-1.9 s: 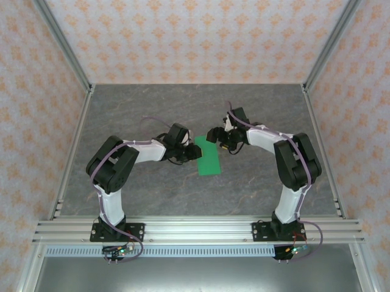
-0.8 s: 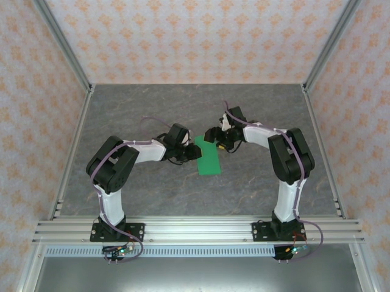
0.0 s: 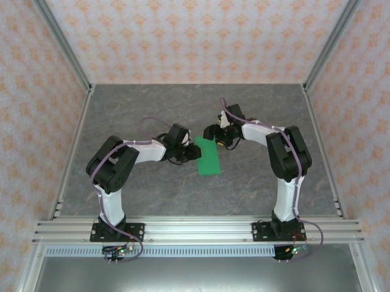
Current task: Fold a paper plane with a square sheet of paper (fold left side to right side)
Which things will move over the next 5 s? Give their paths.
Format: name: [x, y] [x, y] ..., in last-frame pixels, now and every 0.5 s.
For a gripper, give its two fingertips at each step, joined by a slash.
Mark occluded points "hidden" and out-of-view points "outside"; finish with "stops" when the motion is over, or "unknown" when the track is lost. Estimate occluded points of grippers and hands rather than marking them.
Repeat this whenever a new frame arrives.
robot's left gripper: [197, 157]/[201, 155] [194, 151]/[201, 150] [201, 164]/[211, 170] [207, 164]/[219, 172] [208, 164]/[219, 173] [210, 167]/[214, 170] [213, 168]/[213, 168] [212, 168]/[213, 168] [207, 163]/[208, 163] [203, 164]/[203, 164] [201, 162]/[201, 162]
robot's right gripper: [204, 138]/[215, 142] [206, 139]/[210, 140] [207, 138]/[209, 139] [208, 140]/[209, 141] [208, 140]/[209, 141] [208, 141]/[210, 142] [206, 136]/[214, 140] [223, 113]/[237, 119] [229, 152]/[232, 153] [216, 165]/[217, 165] [217, 166]/[218, 167]

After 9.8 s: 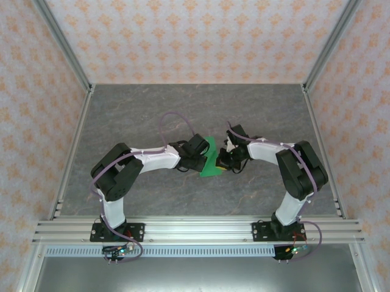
robot's left gripper: [199, 162]/[199, 163] [199, 162]/[199, 162] [199, 162]/[199, 162] [199, 162]/[199, 162] [199, 162]/[199, 162] [199, 162]/[199, 162] [199, 162]/[199, 162] [199, 162]/[199, 162] [199, 162]/[200, 162] [199, 155]/[205, 157] [207, 168]/[211, 169]
robot's right gripper: [217, 167]/[218, 167] [217, 167]/[218, 167] [217, 167]/[218, 167] [217, 167]/[218, 167] [214, 159]/[215, 160] [208, 157]/[208, 157] [208, 159]/[209, 159] stops

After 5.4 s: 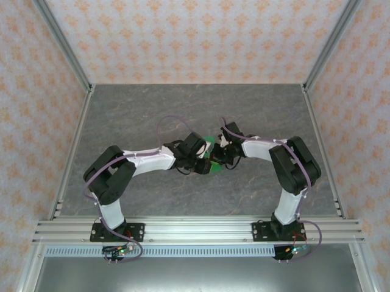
robot's left gripper: [206, 168]/[209, 169] [204, 170]/[207, 171] [203, 172]/[206, 173] [203, 173]/[203, 173] [203, 173]/[203, 173] [203, 173]/[203, 173] [203, 173]/[203, 173] [203, 173]/[203, 173] [202, 173]/[202, 173] [209, 167]/[209, 167] [208, 170]/[208, 170]
robot's right gripper: [211, 160]/[211, 161] [211, 160]/[211, 161] [211, 160]/[211, 161] [211, 161]/[211, 161] [206, 162]/[206, 162] [207, 163]/[208, 163] [216, 156]/[216, 156] [215, 148]/[215, 148] [209, 158]/[209, 159] stops

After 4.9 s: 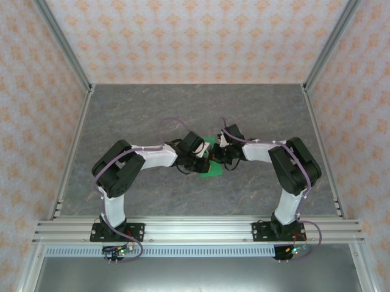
robot's left gripper: [208, 170]/[208, 170] [206, 171]/[206, 171] [200, 177]/[201, 177] [193, 175]/[193, 175] [200, 175]/[200, 175] [199, 175]/[200, 175] [199, 174]/[199, 175] [199, 175]/[199, 175] [199, 174]/[199, 174] [192, 160]/[200, 161] [198, 158]/[204, 158]
robot's right gripper: [209, 159]/[209, 159] [209, 159]/[210, 159] [209, 160]/[209, 160] [209, 160]/[209, 160] [209, 160]/[209, 160] [209, 164]/[210, 165] [205, 169]/[205, 169] [205, 171]/[205, 171] [214, 164]/[215, 164] [223, 155]/[229, 158] [217, 151]/[224, 156]

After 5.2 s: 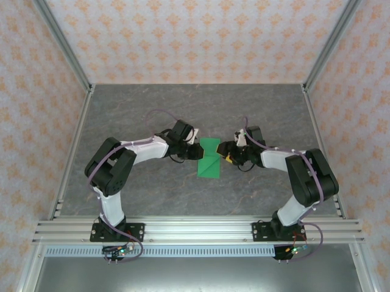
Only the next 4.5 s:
green folded paper: [210, 158] [209, 158] [210, 150] [214, 114] [202, 92] [198, 90] [190, 105] [186, 131] [187, 140] [192, 142]
robot's left gripper: [200, 156]/[203, 156] [199, 155]/[199, 155] [190, 151]/[196, 151] [179, 120]/[189, 115] [189, 103]/[193, 101] [191, 104]/[192, 103] [186, 113]/[186, 113] [183, 136]/[183, 136] [189, 146]/[189, 146] [196, 149]/[202, 151]
robot's right gripper: [216, 151]/[223, 157] [214, 154]/[220, 159] [210, 154]/[211, 154] [222, 112]/[222, 112] [205, 96]/[205, 96] [202, 94]/[202, 94] [218, 101]/[232, 105] [256, 127]/[279, 133] [265, 132]/[289, 137] [262, 136]/[288, 141]

